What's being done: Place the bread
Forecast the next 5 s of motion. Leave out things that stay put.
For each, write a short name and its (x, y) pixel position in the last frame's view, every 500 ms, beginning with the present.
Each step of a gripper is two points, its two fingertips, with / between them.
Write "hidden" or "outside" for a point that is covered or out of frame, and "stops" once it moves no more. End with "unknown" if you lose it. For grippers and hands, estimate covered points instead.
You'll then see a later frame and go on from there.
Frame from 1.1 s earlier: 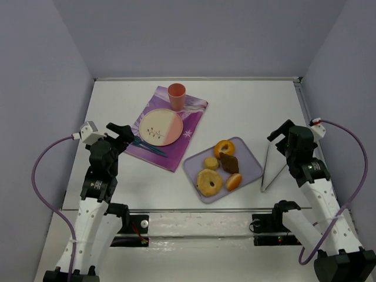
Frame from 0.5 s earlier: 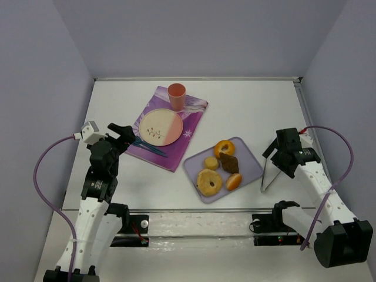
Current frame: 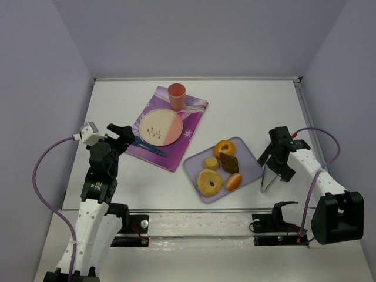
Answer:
metal tongs: (275, 164) (275, 163) (274, 156) (272, 136) (254, 162) (250, 173) (250, 171) (251, 172) (250, 172) (247, 169) (248, 164)
brown croissant: (229, 163) (229, 163) (229, 163) (229, 163) (229, 163) (227, 163) (228, 164) (228, 164) (227, 163) (224, 161) (225, 154)
robot's right gripper: (265, 166)/(282, 178) (264, 164)/(279, 176) (271, 166)/(275, 169) (267, 142)/(270, 143) (251, 168)/(257, 170) (249, 178)/(258, 181) (251, 174)/(260, 177) (252, 176)/(263, 178) (250, 176)/(261, 177) (245, 173)/(255, 173) (248, 170)/(252, 170)

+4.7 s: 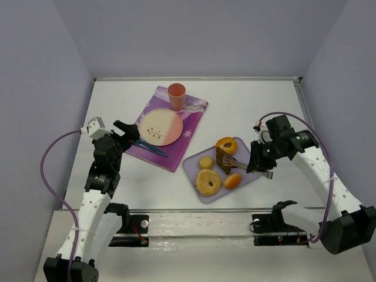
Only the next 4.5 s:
metal tongs: (246, 167) (250, 161) (222, 146) (193, 132) (187, 126) (206, 122) (256, 134) (280, 151) (282, 162) (284, 166)
brown croissant: (223, 160) (226, 149) (194, 135) (170, 124) (166, 122) stops
robot's right gripper: (247, 171)/(251, 171) (250, 166)/(254, 165) (233, 150)/(237, 150) (193, 133)/(196, 133) (187, 132)/(194, 131) (196, 124)/(202, 123) (265, 132)/(272, 135) (272, 154)/(284, 160) (277, 157)/(295, 170) (285, 138)/(303, 152)

